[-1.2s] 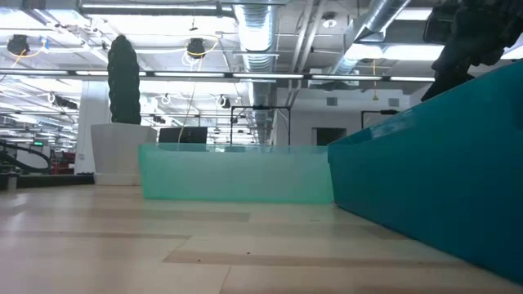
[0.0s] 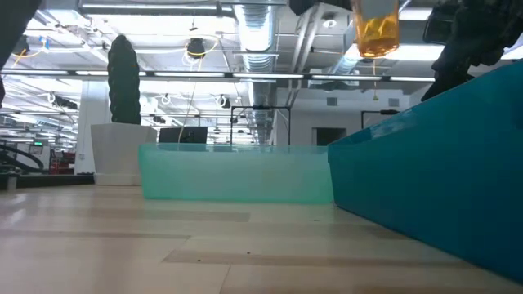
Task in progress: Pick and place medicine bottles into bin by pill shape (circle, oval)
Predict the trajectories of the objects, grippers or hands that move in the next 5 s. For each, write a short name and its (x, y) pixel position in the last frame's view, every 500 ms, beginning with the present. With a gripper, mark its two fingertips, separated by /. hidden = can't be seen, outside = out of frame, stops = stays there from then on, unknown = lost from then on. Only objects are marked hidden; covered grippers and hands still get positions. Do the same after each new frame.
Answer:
amber medicine bottle with white cap: (376, 18) (397, 62) (414, 104) (415, 130) (416, 136) hidden hidden hidden hidden hidden hidden
robot's left gripper: (378, 12)/outside (414, 53)/(448, 23) (427, 104)/(467, 84) (427, 136)/(467, 127) (424, 135)/(462, 128) (420, 135)/(463, 128) (404, 98)/(444, 82) outside outside outside (118, 17)/outside
robot's right gripper: (437, 73)/(427, 105) (441, 78)/(430, 108) (440, 78)/(429, 108) (440, 79)/(429, 108) (442, 80)/(431, 110) (442, 80)/(431, 110) (439, 77)/(428, 107) outside/(422, 15) outside outside (430, 1)/(415, 36)

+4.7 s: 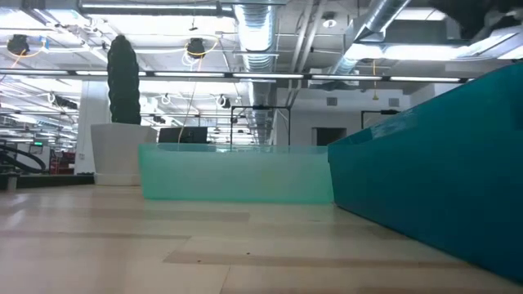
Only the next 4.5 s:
robot's left gripper: outside (115, 35)/(93, 2) (104, 46)/(67, 10) stops
robot's right gripper: outside/(437, 4) (422, 17)/(408, 50) (415, 50)/(402, 80) (415, 75)/(403, 101) stops

